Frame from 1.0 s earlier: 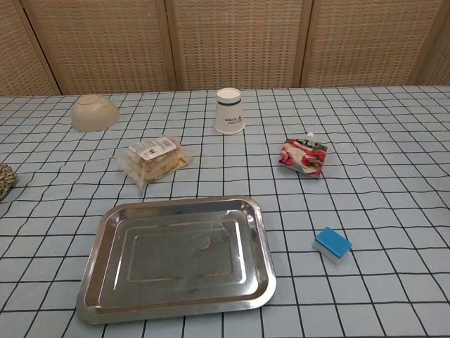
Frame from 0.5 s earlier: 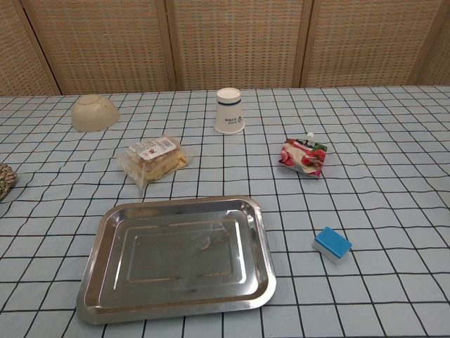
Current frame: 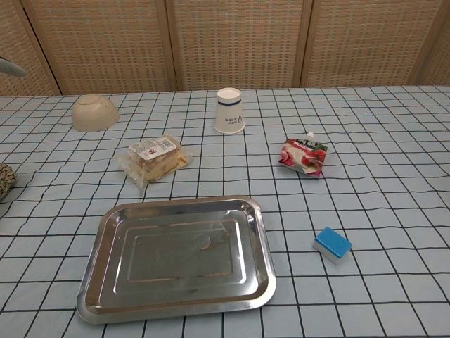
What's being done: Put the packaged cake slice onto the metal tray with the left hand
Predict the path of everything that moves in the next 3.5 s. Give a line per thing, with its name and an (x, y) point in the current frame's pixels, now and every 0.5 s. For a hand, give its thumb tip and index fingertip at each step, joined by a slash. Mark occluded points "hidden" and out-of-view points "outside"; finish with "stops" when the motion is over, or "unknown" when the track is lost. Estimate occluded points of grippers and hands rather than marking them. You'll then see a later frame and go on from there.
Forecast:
packaged cake slice: (155, 161) (155, 161) (155, 161) (155, 161) (153, 142) (182, 166) (184, 227) (186, 262)
left robot hand: (0, 130)/(26, 73) (99, 146)/(147, 91) (126, 174)/(174, 130) (139, 178)/(182, 138) (135, 157)/(173, 123) (150, 182)/(203, 145) (142, 242)/(217, 200) (125, 227)/(206, 164)

